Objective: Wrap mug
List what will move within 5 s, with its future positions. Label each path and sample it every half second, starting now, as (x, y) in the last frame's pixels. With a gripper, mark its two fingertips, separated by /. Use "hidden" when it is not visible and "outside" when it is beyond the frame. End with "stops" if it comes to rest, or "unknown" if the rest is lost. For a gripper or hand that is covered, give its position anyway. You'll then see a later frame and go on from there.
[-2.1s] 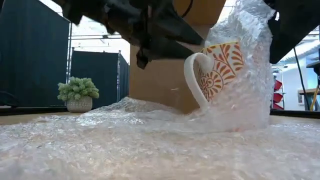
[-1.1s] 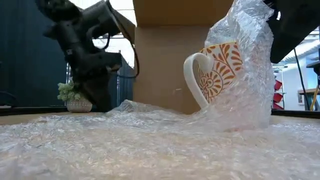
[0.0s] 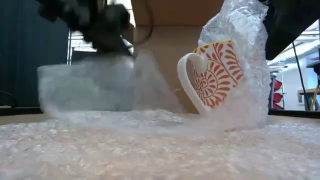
orange floral mug: (222, 83) (217, 83) (216, 82) (215, 82) (215, 82) (222, 82) (230, 82) (235, 82) (235, 81) (236, 81) hidden
bubble wrap sheet: (180, 104) (183, 92) (186, 92) (190, 94) (191, 94) (204, 83) (221, 70) (238, 64) (242, 66) stops
bubble wrap sheet: (160, 150) (160, 150) (160, 150) (160, 150) (160, 150) (160, 150) (160, 150) (160, 146) (157, 110) (155, 87) (155, 87)
left gripper: (130, 58)/(134, 57) (180, 11)/(183, 9) (208, 28)/(211, 25) (209, 35)/(212, 31) (209, 35)/(212, 31) (221, 34)/(224, 30) (236, 33)/(240, 29) (245, 33)/(249, 29) outside outside outside
right gripper: (269, 60)/(262, 56) (259, 59)/(253, 54) (257, 46)/(250, 41) (249, 20)/(242, 14) (259, 30)/(249, 23) (271, 29)/(262, 22) (285, 25)/(275, 19) (290, 24)/(280, 19) outside outside outside

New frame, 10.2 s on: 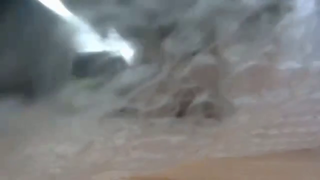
bubble wrap sheet: (240, 67) (256, 67) (264, 67) (265, 67) (271, 67) (272, 68) (269, 71) (264, 71) (248, 64) (241, 37) hidden

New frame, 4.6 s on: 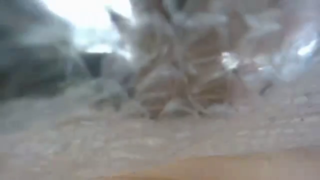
bubble wrap sheet: (155, 86) (155, 86) (155, 86) (155, 86) (155, 86) (155, 86) (155, 86) (155, 86) (155, 86) (156, 94) (157, 115)

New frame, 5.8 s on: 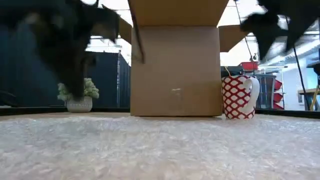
red and white patterned mug: (240, 97) (240, 97) (242, 97) (231, 68) (219, 47) (214, 75) (219, 81) (226, 81) stops
bubble wrap sheet: (160, 148) (160, 148) (160, 148) (160, 148) (160, 148) (160, 148) (160, 148) (160, 148) (160, 148) (161, 147) (166, 144)
left gripper: (76, 100)/(82, 98) (85, 84)/(91, 83) (91, 81)/(96, 79) (85, 71)/(90, 70) (72, 60)/(78, 58) (51, 50)/(58, 48) (53, 49)/(60, 47) (56, 49)/(63, 47) (68, 47)/(74, 45) (85, 45)/(89, 42) (93, 46)/(98, 43)
right gripper: (286, 52)/(261, 60) (236, 76)/(235, 74) (238, 91)/(239, 87) (234, 55)/(233, 51) (226, 26)/(223, 22) (219, 58)/(215, 52) (223, 50)/(215, 44) (223, 23)/(216, 12) outside outside outside

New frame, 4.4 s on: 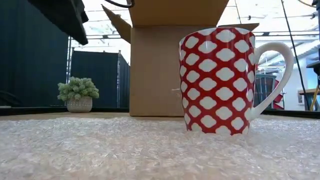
bubble wrap sheet: (160, 148) (165, 144) (171, 141) (179, 134) (193, 119) (193, 117) (192, 115) (190, 114) (191, 112) stops
left gripper: (83, 45)/(87, 42) (92, 46)/(96, 43) (100, 47)/(105, 44) (107, 48)/(112, 45) (110, 46)/(114, 42) (114, 42)/(118, 39) (114, 42)/(118, 39) (113, 42)/(117, 39) (113, 43)/(118, 39) (117, 43)/(122, 40) (132, 44)/(136, 40)
right gripper: outside outside outside outside (264, 15)/(259, 12) (201, 16)/(197, 12) (172, 18)/(169, 14) (166, 33)/(164, 28) (189, 34)/(185, 30) (214, 34)/(209, 30) (220, 40)/(215, 36)

